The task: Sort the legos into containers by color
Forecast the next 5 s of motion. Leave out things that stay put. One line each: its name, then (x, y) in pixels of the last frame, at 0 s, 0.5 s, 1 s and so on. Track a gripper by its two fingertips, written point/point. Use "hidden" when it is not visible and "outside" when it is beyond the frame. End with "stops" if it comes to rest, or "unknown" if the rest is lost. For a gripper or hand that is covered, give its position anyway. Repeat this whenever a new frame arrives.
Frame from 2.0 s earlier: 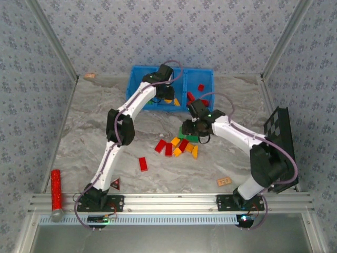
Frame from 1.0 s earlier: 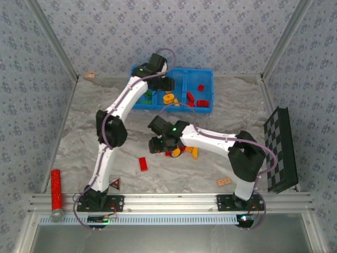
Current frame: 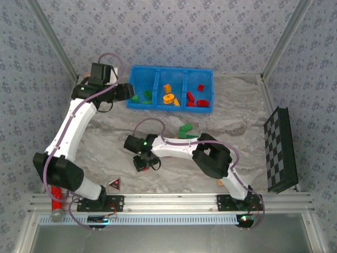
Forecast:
red rectangular lego brick: (144, 164) (153, 164) hidden hidden hidden hidden hidden hidden (197, 94) stops
small green lego brick: (182, 134) (182, 134) (182, 134) (182, 134) (182, 135) (182, 135) (182, 135) (181, 135) (176, 134) (170, 120) hidden
robot's left gripper: (120, 94)/(131, 92) (122, 108)/(133, 107) (150, 117)/(161, 118) (172, 129)/(183, 131) (176, 129)/(187, 131) (176, 132)/(187, 134) (176, 134)/(186, 135) (177, 135)/(184, 136) (176, 135)/(181, 136) (167, 119)/(172, 120) (145, 100)/(150, 100)
robot's right gripper: (141, 167)/(150, 163) (157, 164)/(162, 162) (197, 131)/(202, 131) (199, 98)/(204, 98) (195, 95)/(199, 94) (194, 96)/(201, 96) (194, 96)/(202, 96) (199, 97)/(207, 96) (207, 115)/(215, 116) (199, 136)/(208, 137) (179, 143)/(189, 142)

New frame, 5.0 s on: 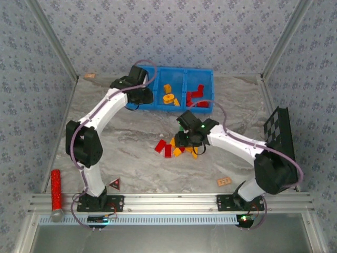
yellow square lego brick: (174, 142) (174, 142) (174, 143) (174, 143) (173, 141) (177, 133) (189, 122) (190, 123) (190, 123) (190, 124) (193, 113)
robot's left gripper: (145, 100)/(150, 99) (142, 98)/(147, 97) (143, 97)/(148, 96) (140, 99)/(148, 98) (135, 97)/(143, 96) (128, 119)/(137, 118) (135, 141)/(145, 142) (140, 137)/(150, 139) (152, 140)/(162, 142) (161, 138)/(171, 142) (167, 134)/(177, 137)
robot's right gripper: (179, 143)/(188, 142) (169, 139)/(178, 139) (170, 142)/(180, 142) (170, 142)/(178, 142) (171, 140)/(176, 140) (171, 126)/(176, 126) (168, 98)/(173, 97) (184, 122)/(196, 120) (185, 122)/(196, 120) (186, 124)/(193, 122) (191, 119)/(197, 118)

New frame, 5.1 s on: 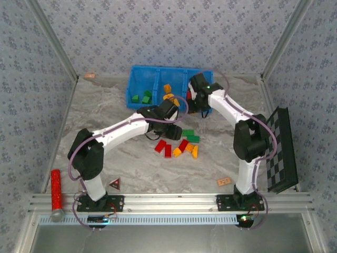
yellow square lego brick: (194, 110) hidden (170, 98) (170, 98) (170, 98) (170, 98) (170, 98) (170, 98) hidden (170, 98) hidden
red rectangular lego brick: (168, 151) (168, 151) (168, 151) (168, 151) (168, 151) (167, 153) (161, 159) stops
robot's left gripper: (168, 133)/(178, 136) (169, 137)/(179, 139) (171, 141)/(181, 144) (172, 149)/(181, 154) (173, 148)/(181, 154) (175, 148)/(183, 154) (176, 151)/(180, 154) (172, 131)/(177, 134) (173, 94)/(178, 95) (172, 96)/(176, 97) (170, 98)/(178, 99)
robot's right gripper: (190, 111)/(197, 110) (173, 84)/(179, 82) (167, 93)/(172, 90) (164, 96)/(173, 91) (167, 96)/(177, 91) (174, 97)/(185, 92) (194, 103)/(206, 100) (200, 136)/(213, 135) (181, 162)/(193, 156) (164, 163)/(175, 155) (158, 165)/(168, 155)

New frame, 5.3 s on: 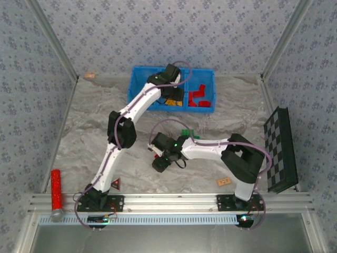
red rectangular lego brick: (161, 159) (168, 144) (187, 110) (197, 92) (196, 94) stops
robot's left gripper: (171, 96)/(180, 97) (149, 71)/(160, 72) (134, 105)/(144, 108) (145, 126)/(155, 129) (165, 127)/(175, 131) (179, 125)/(191, 128) (179, 131)/(195, 134) (181, 133)/(196, 134) (181, 133)/(192, 133) (169, 118)/(180, 118) (143, 88)/(154, 86)
robot's right gripper: (157, 166)/(165, 157) (163, 160)/(166, 156) (194, 100)/(199, 99) (192, 90)/(197, 90) (193, 91)/(199, 90) (191, 91)/(199, 91) (196, 77)/(205, 76) (208, 78)/(217, 78) (213, 76)/(222, 77) (211, 93)/(221, 95) (186, 118)/(197, 121)

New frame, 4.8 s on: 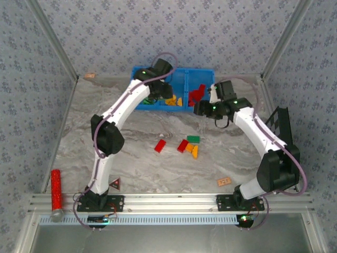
red rectangular lego brick: (183, 145) (183, 145) (183, 145) (183, 145) (183, 145) (183, 145) (181, 135) hidden hidden hidden hidden
robot's left gripper: (156, 97)/(167, 96) (136, 90)/(146, 88) (136, 94)/(145, 91) (137, 94)/(148, 90) (137, 91)/(149, 87) (133, 86)/(146, 82) (130, 106)/(144, 104) (152, 126)/(168, 127) (172, 126)/(187, 128) (186, 130)/(203, 137) (186, 133)/(202, 140)
robot's right gripper: (196, 110)/(206, 113) (179, 129)/(191, 134) (174, 141)/(186, 146) (175, 144)/(186, 149) (175, 146)/(185, 150) (178, 148)/(183, 150) (175, 140)/(180, 140) (187, 107)/(193, 106) (189, 92)/(194, 91) (191, 94)/(196, 93) (191, 96)/(199, 95)

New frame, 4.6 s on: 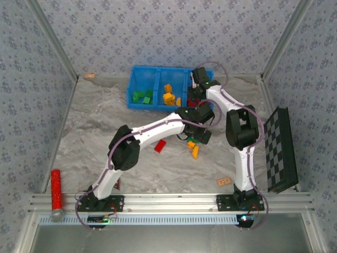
dark green lego brick: (193, 139) hidden (193, 139) hidden hidden hidden hidden hidden hidden hidden (144, 95)
robot's left gripper: (186, 131)/(203, 138) (186, 133)/(202, 141) (183, 135)/(199, 141) (186, 135)/(200, 140) (187, 137)/(198, 140) (188, 137)/(194, 139) (178, 115)/(185, 116) (152, 88)/(159, 88) (146, 89)/(152, 88) (143, 95)/(149, 93) (141, 96)/(150, 94)
robot's right gripper: (191, 95)/(196, 94) (191, 96)/(200, 95) (190, 90)/(199, 89) (196, 81)/(206, 81) (207, 84)/(218, 85) (215, 90)/(227, 91) (213, 124)/(225, 125) (189, 142)/(204, 138) (182, 146)/(194, 139) (184, 148)/(195, 140) (185, 149)/(195, 141)

